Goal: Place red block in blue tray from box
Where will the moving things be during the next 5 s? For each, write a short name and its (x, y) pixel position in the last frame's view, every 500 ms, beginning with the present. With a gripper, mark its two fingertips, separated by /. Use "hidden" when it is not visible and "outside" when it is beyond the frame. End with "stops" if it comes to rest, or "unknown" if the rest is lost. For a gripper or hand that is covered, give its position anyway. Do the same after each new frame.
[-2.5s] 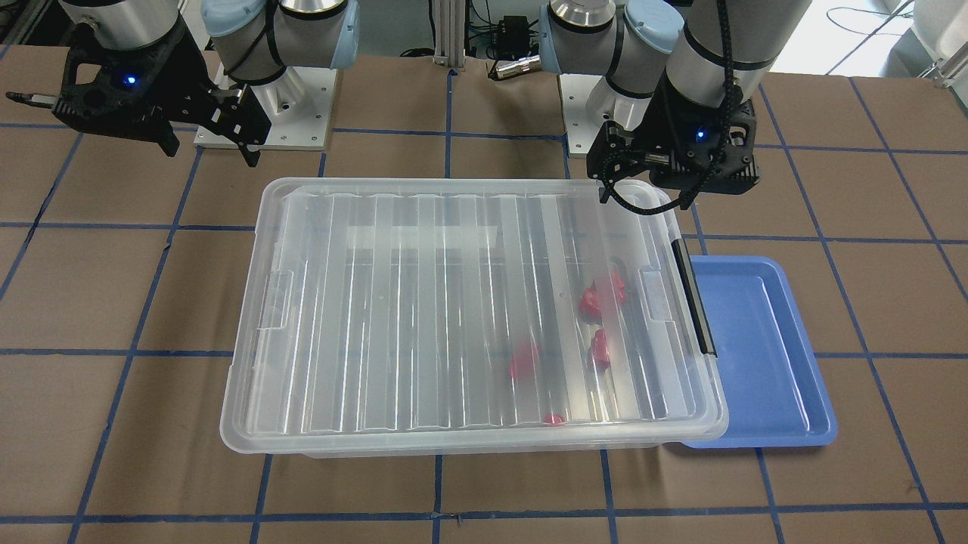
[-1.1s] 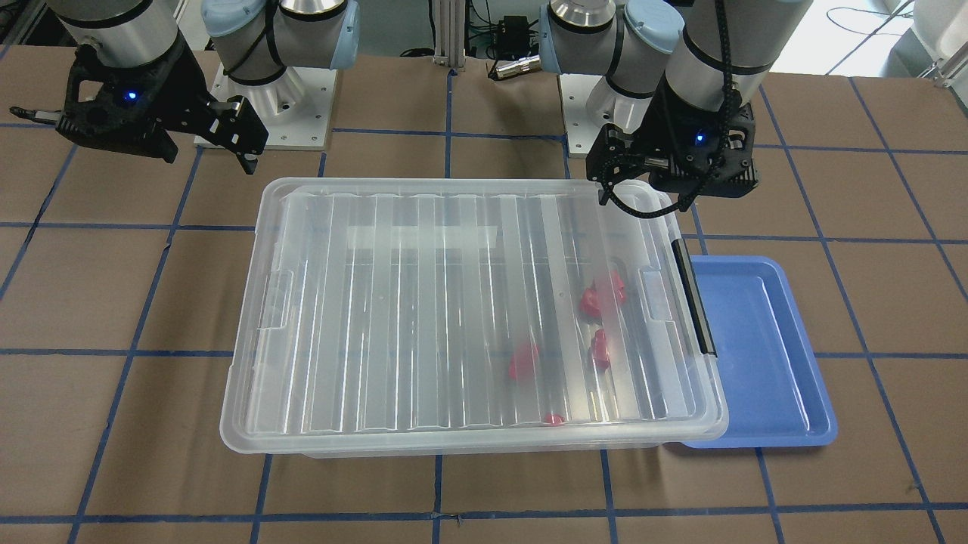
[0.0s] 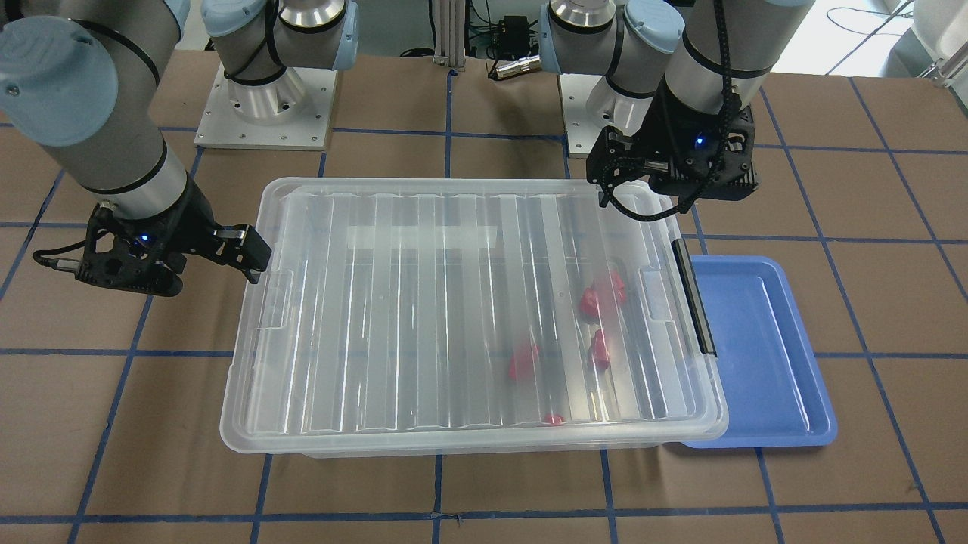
clear plastic box lid: (469, 310) (469, 310) (459, 310) (444, 310) (428, 310) (394, 308) (358, 307) (326, 305) (313, 304) (308, 304) (304, 304)
robot's left gripper: (676, 209)/(604, 203) (673, 209)/(601, 203) (670, 208)/(598, 202) (670, 207)/(599, 203) (672, 206)/(601, 202) (677, 200)/(605, 196) (671, 208)/(601, 203) (672, 207)/(600, 202) (671, 255)/(602, 255) (656, 320)/(592, 322) (646, 346)/(585, 349)
robot's right gripper: (254, 275)/(186, 266) (264, 283)/(199, 274) (270, 285)/(206, 276) (261, 290)/(196, 282) (226, 293)/(161, 284) (179, 291)/(113, 284) (141, 287)/(73, 283) (115, 284)/(46, 283) (102, 282)/(34, 281) (99, 284)/(31, 283) (94, 283)/(24, 282)

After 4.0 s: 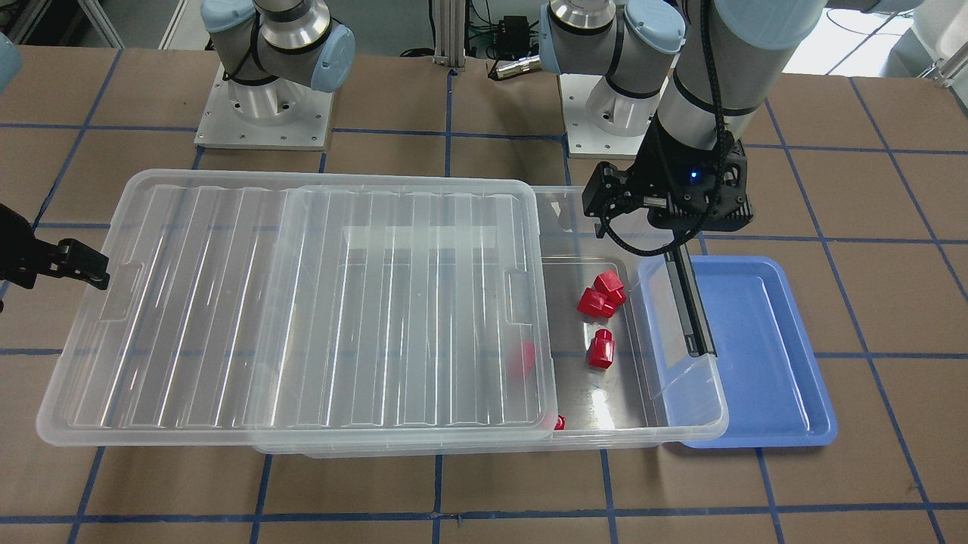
red block: (600, 349) (600, 349) (600, 349) (600, 349) (600, 349) (600, 349) (601, 350) (601, 351) (602, 352) (616, 339) (634, 323)
robot's left gripper: (671, 250)/(602, 249) (657, 317)/(593, 320) (646, 345)/(586, 348) (636, 344)/(578, 348) (624, 334)/(570, 338) (620, 340)/(567, 343) (613, 341)/(568, 344) (615, 355)/(571, 356) (614, 356)/(591, 357) (620, 357)/(599, 358) (634, 340)/(612, 341)
robot's right gripper: (102, 282)/(34, 281) (100, 284)/(31, 283) (94, 283)/(24, 282) (93, 283)/(23, 282) (92, 284)/(21, 283) (80, 276)/(6, 274) (63, 228)/outside (68, 220)/outside (69, 221)/outside (73, 226)/outside (74, 226)/outside

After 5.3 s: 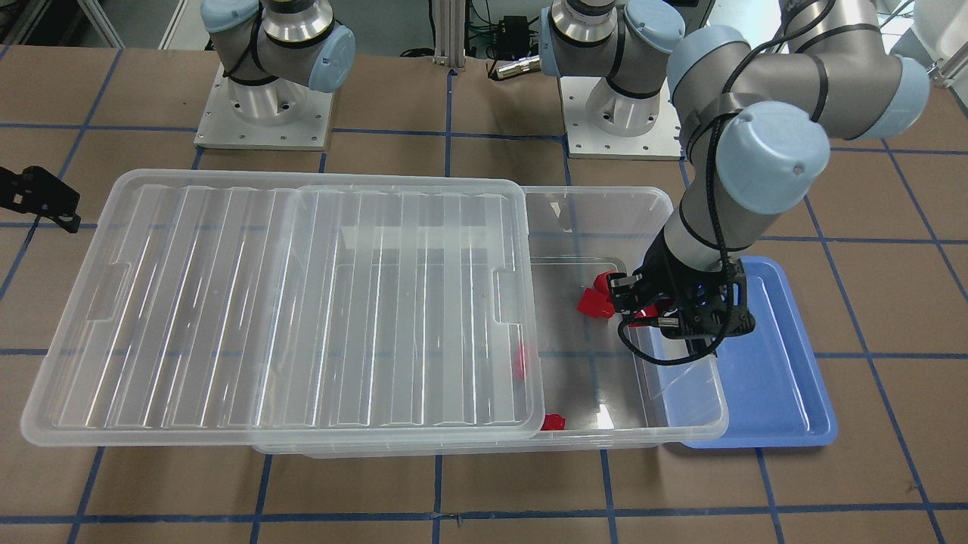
clear plastic box lid: (301, 304) (301, 304) (301, 304) (301, 304) (301, 304) (302, 304) (309, 304) (316, 304) (325, 304) (339, 305) (353, 307)
red block: (646, 313) (748, 309) (758, 332) (758, 358) (758, 360) (758, 361) (755, 364) stops
robot's left gripper: (650, 318)/(626, 319) (749, 312)/(726, 311) (785, 340)/(764, 337) (764, 363)/(744, 360) (762, 364)/(742, 361) (764, 364)/(744, 360) (797, 342)/(749, 338) (776, 274)/(707, 273) (699, 216)/(623, 216) (715, 210)/(642, 213) (726, 220)/(650, 223)
robot's right gripper: (73, 226)/outside (71, 231)/outside (62, 259)/outside (52, 281)/outside (56, 288)/outside (70, 286)/outside (74, 285)/(1, 285) (87, 286)/(16, 284) (108, 286)/(40, 282) (119, 289)/(51, 284) (125, 292)/(57, 285)

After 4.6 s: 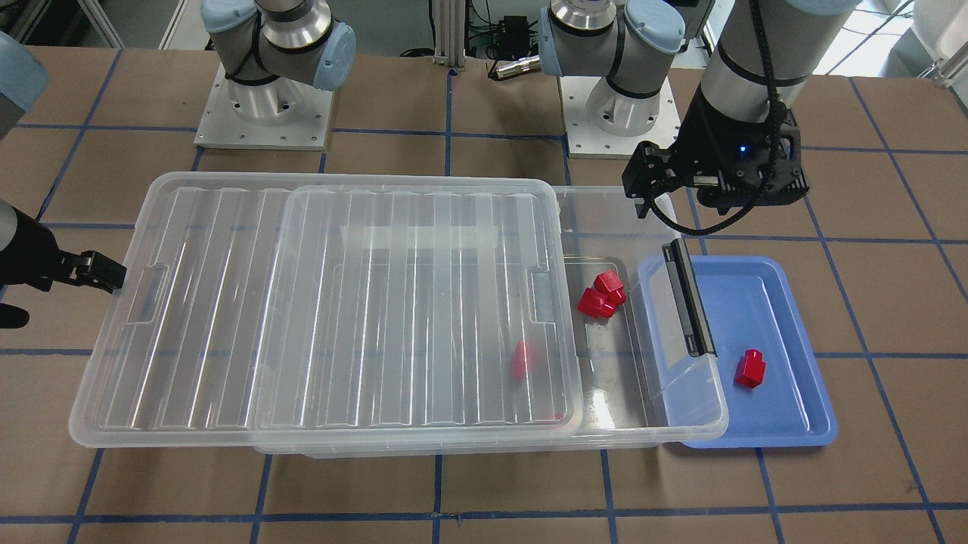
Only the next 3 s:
clear plastic box lid: (340, 305) (358, 307) (376, 309) (395, 310) (416, 310) (438, 310) (460, 310)
robot's left gripper: (718, 207)/(645, 211) (722, 228)/(648, 231) (720, 225)/(646, 227) (719, 222)/(645, 223) (708, 215)/(635, 214) (715, 201)/(641, 202) (723, 201)/(648, 203)
robot's right gripper: (122, 290)/(55, 284) (125, 292)/(57, 286) (147, 296)/(79, 288) (177, 297)/(109, 288) (217, 297)/(150, 286) (236, 296)/(169, 285) (237, 295)/(170, 284)

